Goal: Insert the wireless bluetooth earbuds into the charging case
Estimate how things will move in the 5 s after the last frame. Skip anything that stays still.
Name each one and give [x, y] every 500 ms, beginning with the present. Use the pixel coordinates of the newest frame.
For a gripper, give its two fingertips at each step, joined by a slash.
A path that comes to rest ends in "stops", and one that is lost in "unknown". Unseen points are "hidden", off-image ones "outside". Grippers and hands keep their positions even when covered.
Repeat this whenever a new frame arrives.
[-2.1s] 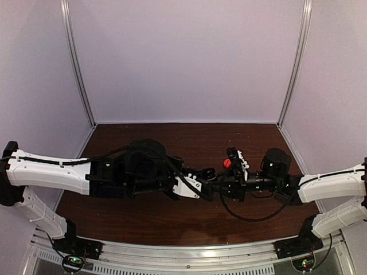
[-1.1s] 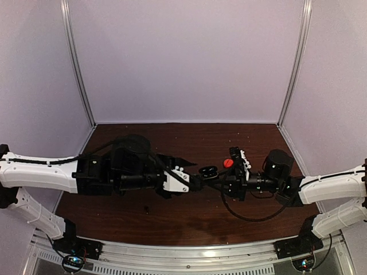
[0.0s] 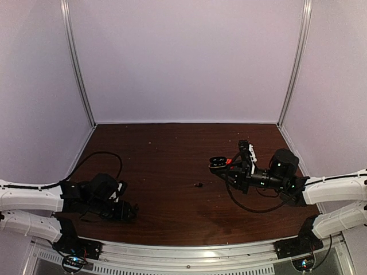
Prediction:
black charging case: [218, 162] [218, 162] [218, 163] [220, 163] [220, 163] [220, 163] [220, 163] [221, 163] [219, 165] [215, 167] [209, 169]
black earbud: [136, 207] [136, 207] hidden hidden [159, 188] [160, 188] [160, 187] [159, 187] [159, 179] [160, 172] [164, 167]
robot's left gripper: [127, 215]/[135, 215] [133, 210]/[138, 210] [140, 202]/[145, 202] [156, 188]/[160, 190] [150, 178]/[156, 182] [154, 185]/[160, 188] [155, 185]/[160, 186] [155, 185]/[159, 186] [156, 184]/[159, 185] [156, 161]/[158, 163] [163, 167]/[164, 168]
robot's right gripper: [217, 172]/[218, 168] [217, 172]/[218, 168] [217, 173]/[219, 169] [219, 173]/[220, 169] [219, 173]/[220, 169] [219, 173]/[220, 169] [220, 172]/[221, 169] [220, 173]/[221, 169] [219, 173]/[221, 170] [216, 178]/[217, 174] [209, 178]/[210, 175]

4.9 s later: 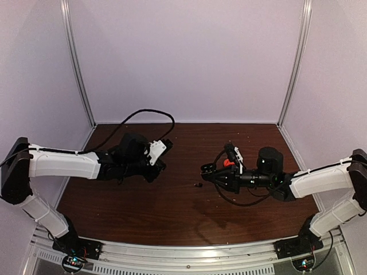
black charging case: [209, 169] [211, 167] [216, 163] [218, 163] [219, 163] [220, 163] [220, 161] [209, 155] [202, 153] stops
black earbud: [164, 167] hidden [165, 189] [165, 189] [165, 189] [166, 178] [167, 154] [181, 141] [194, 145] [200, 148] [203, 149]
robot's left gripper: [162, 164]/[164, 166] [166, 184]/[168, 188] [166, 167]/[172, 172] [162, 184]/[168, 189] [164, 187]/[169, 191] [165, 188]/[168, 190] [165, 156]/[168, 158] [177, 129]/[180, 133] [194, 143]/[196, 148] [197, 147]/[199, 152] [198, 146]/[200, 151]
robot's right gripper: [209, 178]/[210, 175] [210, 175]/[212, 173] [215, 172]/[217, 170] [218, 172]/[219, 170] [219, 172]/[220, 170] [219, 172]/[220, 170] [220, 170]/[221, 167] [207, 162]/[208, 160] [201, 164]/[201, 161] stops

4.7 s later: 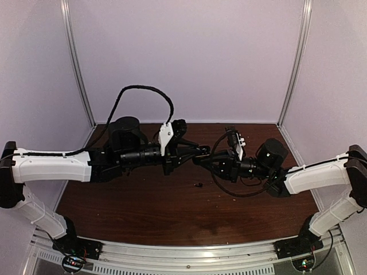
black charging case: [202, 152] [202, 151] [202, 152] [202, 153] [206, 154] [215, 161] [218, 173] [214, 179] [214, 176] [215, 174] [216, 172]
black earbud: [202, 150] [203, 149] [203, 150] hidden hidden [142, 195] stops
robot's left gripper: [198, 147]/[199, 152] [199, 145]/[201, 150] [199, 147]/[201, 152] [198, 150]/[200, 157] [196, 151]/[199, 160] [157, 143]/[166, 151] [136, 179]/[146, 180] [130, 197]/[140, 196] [133, 198]/[141, 199] [136, 194]/[142, 196] [137, 193]/[142, 195]
robot's right gripper: [201, 162]/[200, 160] [201, 160]/[201, 158] [202, 161]/[202, 158] [201, 162]/[201, 159] [202, 162]/[202, 159] [215, 171]/[216, 168] [220, 181]/[221, 174] [214, 188]/[215, 180] [213, 185]/[215, 178] [214, 183]/[216, 176] [215, 181]/[217, 174]

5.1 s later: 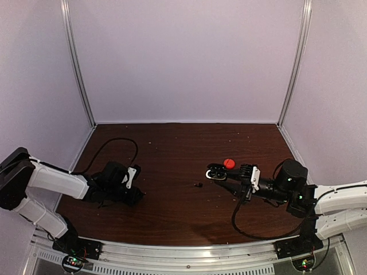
black earbud: [142, 195] [142, 194] [143, 192] [150, 196] [150, 197] [150, 197] [150, 197] [151, 196] [151, 195] [151, 193] [162, 183]
robot's left gripper: [137, 193]/[142, 195] [139, 195]/[143, 197] [141, 194]/[143, 195] [151, 187]/[154, 189] [140, 201]/[147, 204] [139, 200]/[146, 204] [148, 197]/[154, 201] [148, 195]/[153, 199] [149, 194]/[152, 196] [149, 194]/[151, 195] [162, 179]/[164, 182]

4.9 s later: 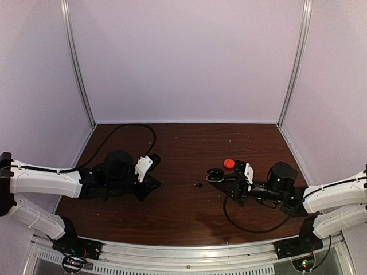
black charging case: [215, 175] [209, 180] [203, 181] [197, 184] [194, 192] [193, 196] hidden hidden hidden hidden hidden
black earbud: [160, 183] [175, 186] [185, 181] [183, 173] [179, 188] hidden hidden hidden hidden hidden hidden
robot's left gripper: [158, 182]/[160, 184] [174, 183]/[175, 185] [184, 187]/[185, 188] [180, 168]/[182, 171] [176, 186]/[176, 190] [181, 194]/[180, 198] [183, 197]/[182, 202] [180, 199]/[179, 203] [180, 202]/[179, 206] [181, 205]/[179, 209] [180, 209]/[179, 213]
robot's right gripper: [215, 185]/[216, 179] [208, 191]/[210, 185] [203, 186]/[205, 180] [197, 193]/[198, 187] [196, 201]/[195, 197] [195, 207]/[195, 203] [195, 206]/[194, 203] [194, 207]/[193, 204] [192, 209]/[191, 206] [193, 213]/[191, 209] [191, 216]/[190, 213]

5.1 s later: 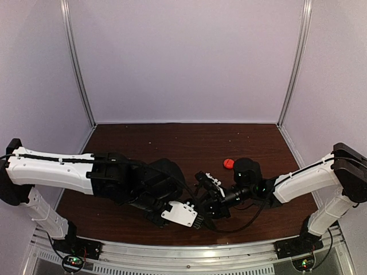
black charging case: hidden hidden hidden hidden [193, 197] [199, 189] [199, 189] [199, 189] [200, 186] [202, 185] [203, 185]
black earbud: hidden hidden hidden hidden [190, 200] [195, 192] [196, 192] [196, 192] [197, 189] [198, 188] [199, 188]
robot's left gripper: [180, 210]/[179, 214] [182, 209]/[178, 216] [183, 205]/[179, 215] [182, 199]/[178, 212] [163, 154]/[170, 184] [185, 172]/[187, 195] [189, 174]/[190, 194] [192, 175]/[193, 193] [194, 174]/[196, 191] [194, 170]/[196, 192] [193, 167]/[195, 187]
robot's right gripper: [191, 216]/[190, 213] [190, 217]/[189, 213] [189, 216]/[188, 212] [191, 216]/[189, 212] [198, 204]/[196, 200] [201, 199]/[199, 193] [201, 200]/[199, 194] [201, 200]/[199, 195] [201, 198]/[199, 192] [203, 196]/[201, 190] [203, 196]/[202, 190]

